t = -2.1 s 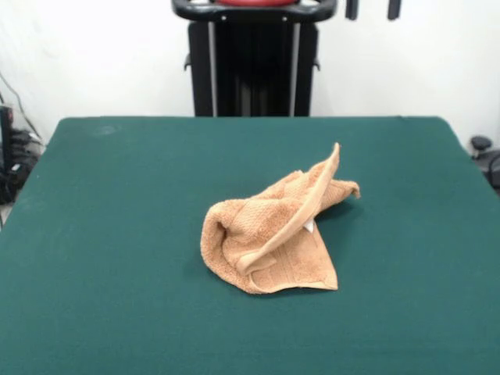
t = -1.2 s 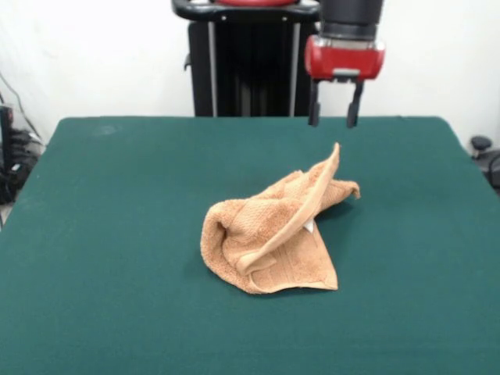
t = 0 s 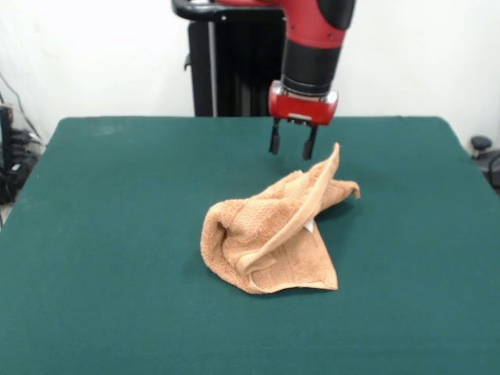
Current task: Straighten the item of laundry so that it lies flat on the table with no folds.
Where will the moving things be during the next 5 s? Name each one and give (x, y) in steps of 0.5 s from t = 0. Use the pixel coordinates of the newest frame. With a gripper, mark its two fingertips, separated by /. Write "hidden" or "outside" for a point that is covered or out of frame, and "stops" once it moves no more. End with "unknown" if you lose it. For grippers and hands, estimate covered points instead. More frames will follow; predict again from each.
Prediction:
orange towel: (275, 230) (275, 230) (275, 230) (275, 230) (274, 232) (274, 233) (275, 234) (274, 233) (272, 230) (280, 221) (314, 189)
gripper: (301, 158)/(277, 153) (308, 170)/(283, 165) (322, 170)/(297, 165) (325, 173)/(299, 169) (330, 182)/(303, 176) (350, 190)/(321, 184) (366, 203)/(336, 194) (340, 193)/(331, 189) (324, 179)/(324, 179) (337, 152)/(337, 152) (373, 100)/(373, 100)

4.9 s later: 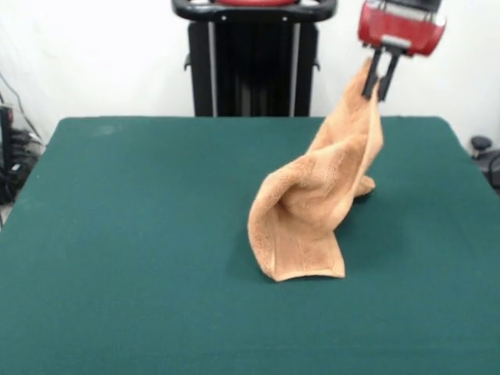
orange towel: (316, 191) (294, 174) (263, 166) (316, 163) (333, 170) (312, 179) (278, 185) (259, 184) (231, 171) (210, 167) (207, 172)
gripper: (370, 107)/(370, 107) (314, 61)/(314, 61) (231, 51)/(231, 51) (342, 42)/(342, 42) (391, 50)/(391, 50) (311, 69)/(311, 69) (220, 75)/(220, 75) (184, 79)/(184, 79) (151, 73)/(151, 73) (128, 79)/(128, 79) (155, 103)/(140, 100)

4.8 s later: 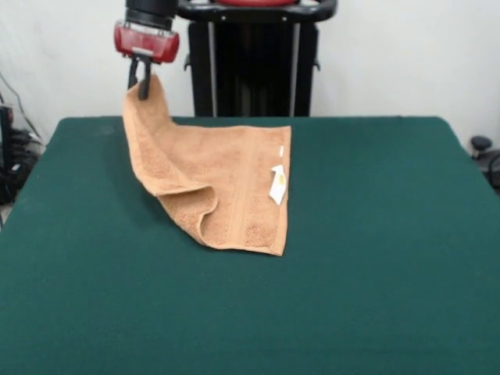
orange towel: (209, 173) (204, 169) (201, 171) (201, 179) stops
gripper: (134, 92)/(134, 92) (169, 105)/(147, 101) (177, 81)/(151, 74) (187, 58)/(160, 50) (173, 53)/(146, 44) (176, 90)/(150, 82) (189, 139)/(162, 134) (170, 158)/(142, 152) (149, 170)/(119, 167) (159, 194)/(129, 194) (190, 207)/(162, 209)

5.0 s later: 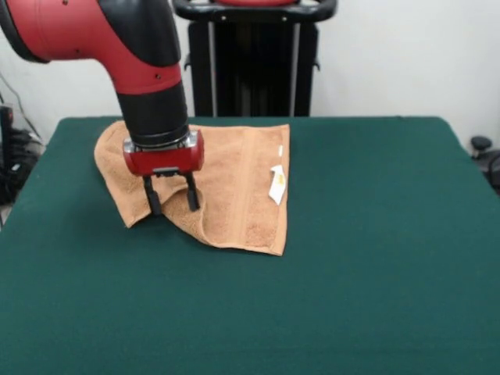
gripper: (191, 209)/(164, 211) (178, 201)/(150, 202) (145, 182)/(114, 180) (138, 178)/(107, 176) (152, 187)/(123, 185) (157, 196)/(129, 195) (146, 209)/(146, 209) (146, 207)/(146, 207) (154, 206)/(129, 203) (149, 206)/(121, 202) (160, 211)/(132, 208)

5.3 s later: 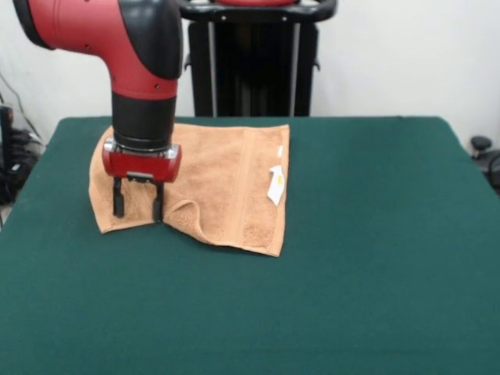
orange towel: (194, 182) (194, 182) (195, 182) (194, 182) (193, 182) (191, 182) (186, 181) (178, 182) (175, 183) stops
gripper: (154, 218)/(127, 214) (148, 220)/(128, 218) (137, 220)/(137, 220) (136, 220)/(136, 220) (132, 220)/(132, 220) (127, 219)/(127, 219) (110, 215)/(110, 215) (75, 211)/(75, 211) (79, 216)/(70, 214) (79, 211)/(52, 204) (58, 175)/(29, 166)

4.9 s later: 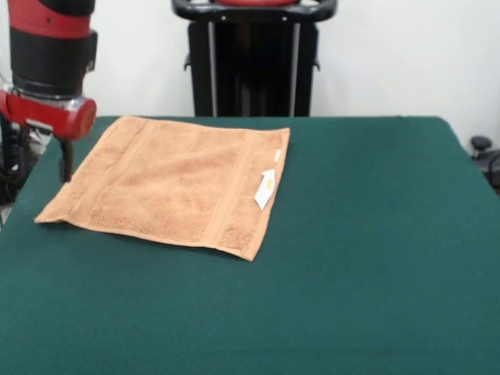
gripper: (61, 182)/(32, 172) (63, 174)/(34, 165) (99, 185)/(72, 177) (148, 191)/(122, 185) (211, 209)/(184, 204) (244, 233)/(218, 226) (246, 241)/(220, 233) (245, 242)/(219, 232) (242, 245)/(216, 237) (241, 249)/(214, 241) (238, 256)/(210, 247)

